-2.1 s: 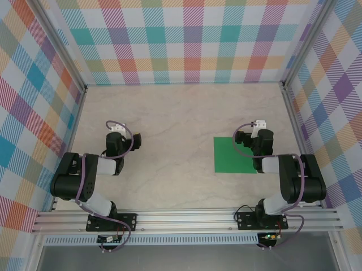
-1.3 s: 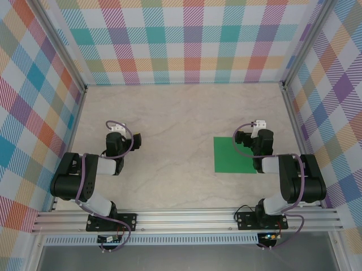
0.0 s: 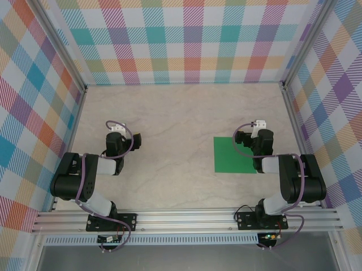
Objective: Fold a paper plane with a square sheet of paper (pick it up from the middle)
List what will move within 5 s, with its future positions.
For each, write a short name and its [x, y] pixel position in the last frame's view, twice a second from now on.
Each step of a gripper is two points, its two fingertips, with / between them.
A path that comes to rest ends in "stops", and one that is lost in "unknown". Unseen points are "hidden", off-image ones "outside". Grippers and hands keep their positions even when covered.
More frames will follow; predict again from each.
green square paper sheet: [235, 155] [235, 155] [235, 155] [235, 155] [233, 154] [221, 152] [210, 152] [209, 153] [206, 155] stops
robot's left gripper: [117, 135]/[136, 134] [118, 135]/[137, 134] [113, 128]/[132, 125] [106, 143]/[122, 133] [117, 149]/[132, 140] [124, 154]/[138, 144] [133, 158]/[146, 148] [138, 159]/[152, 150] [149, 160]/[163, 152] [156, 158]/[171, 151] [156, 157]/[171, 151]
robot's right gripper: [240, 130]/[259, 130] [239, 130]/[258, 130] [238, 118]/[255, 123] [225, 137]/[239, 147] [216, 145]/[231, 154] [198, 146]/[214, 152] [198, 145]/[214, 151] [201, 146]/[216, 154] [199, 145]/[217, 150] [197, 154]/[216, 155] [194, 153]/[213, 153]

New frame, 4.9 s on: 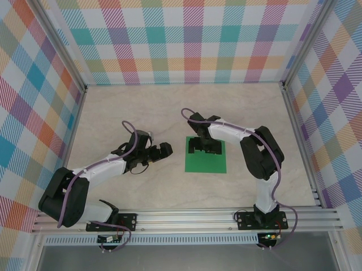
green square paper sheet: [206, 155] [206, 155] [206, 155] [206, 155] [206, 155] [205, 154] [204, 154] [204, 155] [192, 147] [190, 153] [193, 155]
robot's right gripper: [194, 152]/[213, 153] [194, 154]/[213, 154] [196, 154]/[213, 154] [197, 154]/[212, 154] [196, 154]/[214, 154] [196, 154]/[214, 155] [196, 154]/[212, 154] [202, 153]/[207, 153] [191, 145]/[195, 146] [188, 149]/[194, 152] [195, 154]/[204, 158]

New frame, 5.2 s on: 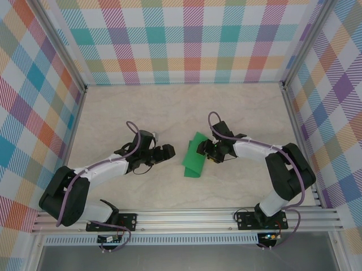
robot's left gripper: [162, 158]/[174, 153] [167, 156]/[177, 153] [175, 156]/[184, 152] [188, 158]/[194, 154] [198, 154]/[198, 154] [202, 149]/[202, 149] [194, 156]/[194, 156] [193, 155]/[194, 155] [179, 148]/[187, 145] [169, 149]/[178, 146] [169, 149]/[178, 146]
robot's right gripper: [198, 153]/[207, 158] [198, 156]/[209, 160] [198, 156]/[208, 160] [199, 154]/[210, 160] [205, 153]/[215, 160] [207, 153]/[217, 160] [205, 152]/[214, 160] [202, 156]/[208, 161] stops

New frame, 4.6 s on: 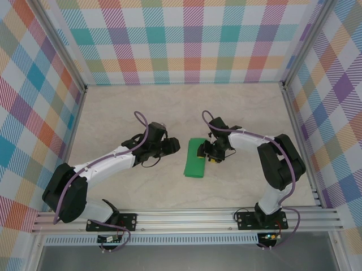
robot's left gripper: [169, 149]/[178, 146] [169, 149]/[178, 146] [169, 149]/[178, 147] [170, 150]/[178, 147] [172, 151]/[178, 149] [186, 153]/[186, 153] [190, 155]/[190, 155] stops
robot's right gripper: [199, 157]/[208, 160] [200, 158]/[210, 161] [200, 158]/[210, 161] [200, 158]/[210, 161] [200, 158]/[210, 161] [200, 158]/[210, 161] [200, 158]/[211, 162] [200, 158]/[210, 161] [202, 151]/[206, 152] [200, 156]/[201, 157] [202, 161]/[203, 161]

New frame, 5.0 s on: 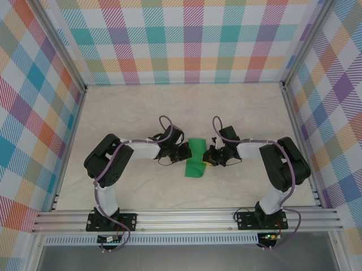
robot's right gripper: [202, 161]/[203, 161] [202, 161]/[203, 161] [202, 166]/[203, 166] [200, 164]/[201, 164] [201, 170]/[202, 170] [201, 174]/[202, 175] [201, 174]/[201, 174] [202, 177]/[203, 177] [204, 159]/[204, 159] [205, 162]/[205, 162] [203, 155]/[204, 155]

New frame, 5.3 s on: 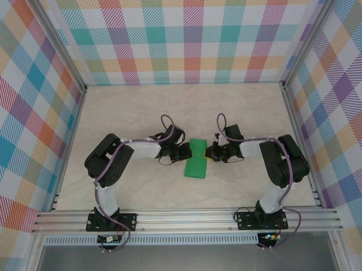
robot's right gripper: [204, 156]/[204, 156] [204, 152]/[204, 152] [203, 147]/[203, 147] [203, 147]/[203, 147] [204, 140]/[204, 140] [205, 142]/[205, 142] [205, 141]/[205, 141] [205, 138]/[206, 138] [204, 161]/[205, 161] [203, 169]/[203, 170] [203, 171]/[204, 171]

